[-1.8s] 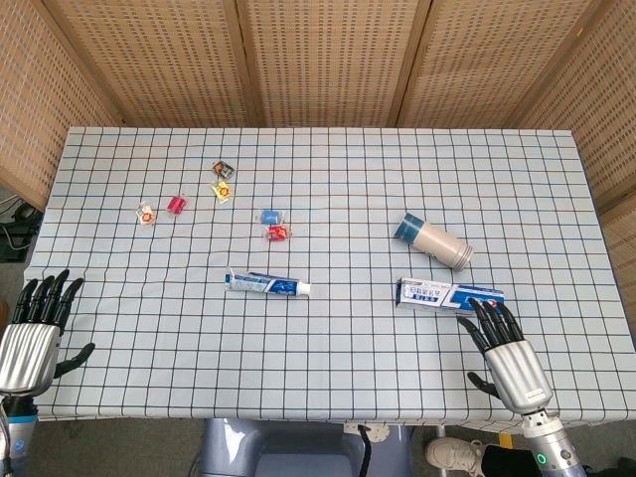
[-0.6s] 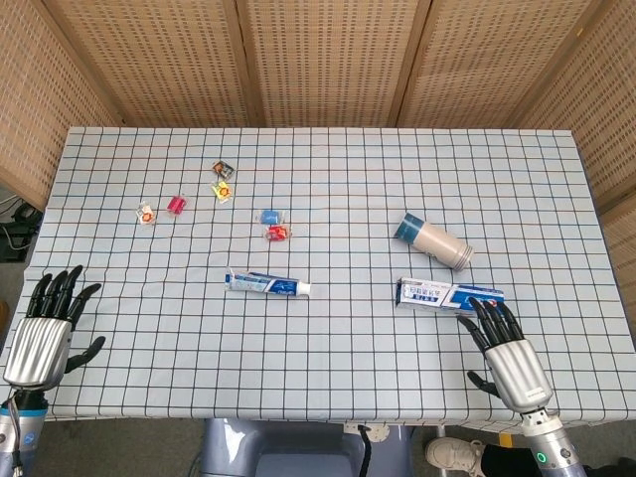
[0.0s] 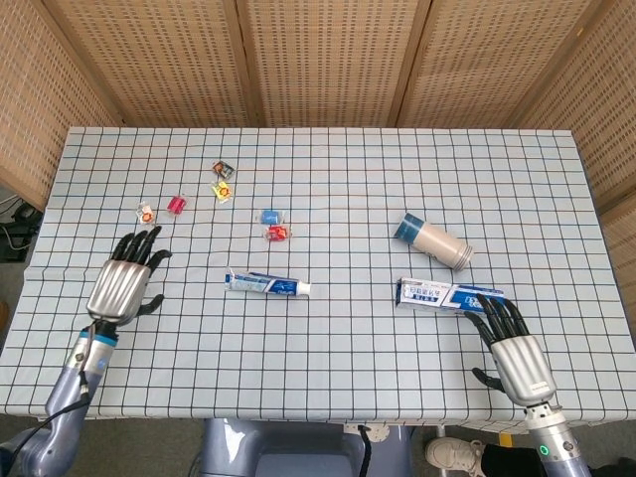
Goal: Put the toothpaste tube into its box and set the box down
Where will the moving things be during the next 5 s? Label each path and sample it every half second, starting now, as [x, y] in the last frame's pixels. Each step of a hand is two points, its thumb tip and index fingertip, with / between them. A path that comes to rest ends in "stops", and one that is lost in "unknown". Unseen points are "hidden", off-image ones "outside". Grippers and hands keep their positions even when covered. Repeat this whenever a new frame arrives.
blue and white toothpaste tube: [267, 284] [267, 284] [267, 284] [267, 284] [270, 275] [242, 249] [184, 233] [157, 230] [157, 231] [153, 228] [149, 225]
blue and white toothpaste box: [449, 297] [449, 297] [449, 297] [449, 297] [449, 297] [449, 297] [449, 297] [449, 297] [449, 297] [442, 296] [430, 291]
beige bottle with teal cap: [434, 241] [434, 241] [434, 241] [434, 241] [434, 241] [434, 241] [434, 241] [434, 241] [434, 241] [430, 246] [424, 255]
left robot hand: [162, 297]/[170, 253] [229, 293]/[242, 251] [251, 297]/[267, 257] [260, 295]/[276, 257] [266, 286]/[279, 264] [238, 261]/[251, 238] [182, 244]/[194, 219] [156, 241]/[166, 215] [156, 241]/[167, 216] [153, 240]/[163, 213] [149, 237]/[159, 210]
right robot hand: [474, 371]/[465, 313] [479, 367]/[473, 309] [483, 363]/[479, 304] [484, 360]/[482, 302] [484, 361]/[481, 302] [473, 358]/[469, 300] [444, 333]/[434, 282] [451, 314]/[445, 266] [463, 316]/[459, 270] [455, 314]/[454, 277] [445, 309]/[444, 276]

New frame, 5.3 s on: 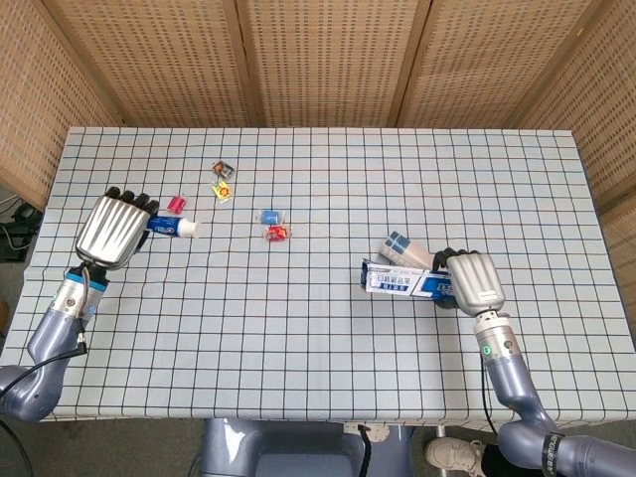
blue and white toothpaste tube: [145, 222] [151, 219] [155, 209] [170, 206] [185, 203] [213, 211] [230, 214] [241, 211] [261, 202] [282, 197] [290, 217]
blue and white toothpaste box: [418, 283] [380, 271] [356, 252] [351, 241] [341, 242] [336, 242] [336, 242] [336, 244] [336, 245] [338, 244] [341, 246]
left robot hand: [147, 234]/[156, 207] [152, 230]/[163, 204] [156, 220]/[169, 196] [170, 218]/[187, 195] [187, 215]/[208, 193] [214, 223]/[237, 204] [231, 226]/[253, 208] [239, 222]/[266, 209] [254, 212]/[290, 211] [269, 204]/[326, 189] [276, 198]/[346, 173]
right robot hand: [436, 302]/[435, 267] [396, 289]/[395, 255] [373, 270]/[371, 236] [370, 260]/[368, 226] [360, 261]/[359, 227] [355, 262]/[355, 228] [354, 263]/[355, 228] [352, 265]/[354, 230] stops

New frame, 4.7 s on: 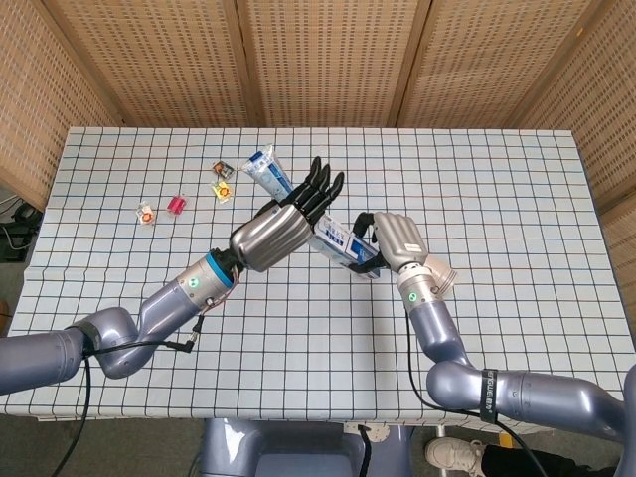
blue and white toothpaste tube: [289, 196] [291, 231] [280, 206] [287, 181] [306, 157] [375, 116] [395, 175] [423, 204] [454, 227] [479, 256] [492, 273]
blue and white toothpaste box: [340, 243] [342, 248] [342, 238] [347, 225] [359, 213] [392, 187] [397, 181] [422, 199] [452, 224] [477, 254] [490, 272]
left robot hand: [274, 202]/[342, 175] [277, 196]/[349, 171] [252, 191]/[295, 157] [215, 195]/[244, 152] [174, 209]/[199, 156] [166, 211]/[191, 157] [167, 215]/[192, 164] [163, 222]/[187, 172] [158, 230]/[180, 182] [151, 243]/[170, 197] [144, 256]/[162, 211]
right robot hand: [350, 266]/[357, 234] [349, 263]/[356, 234] [350, 256]/[360, 228] [356, 246]/[369, 220] [369, 236]/[381, 212] [396, 212]/[408, 193] [400, 209]/[413, 190] [425, 224]/[440, 204] [455, 245]/[472, 224] [483, 272]/[498, 248] [498, 291]/[510, 264]

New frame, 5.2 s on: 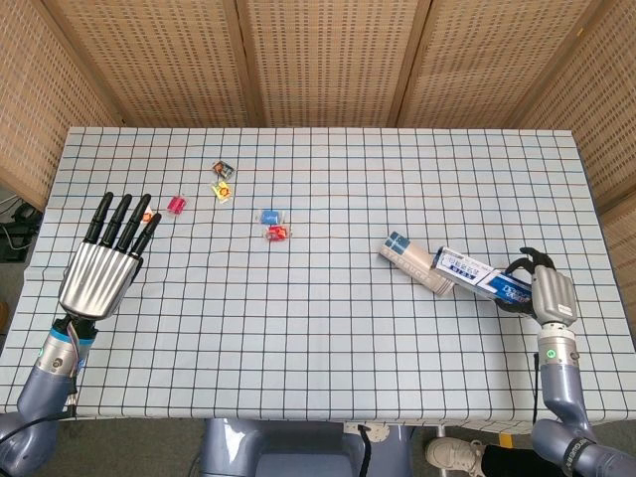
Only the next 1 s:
blue and white toothpaste tube: [491, 282] [493, 254] [500, 253]
blue and white toothpaste box: [489, 281] [492, 253] [499, 252]
left robot hand: [141, 260]/[159, 215] [139, 272]/[153, 227] [134, 325]/[138, 266]
right robot hand: [496, 301]/[507, 271] [485, 309]/[504, 248] [469, 337]/[473, 270]

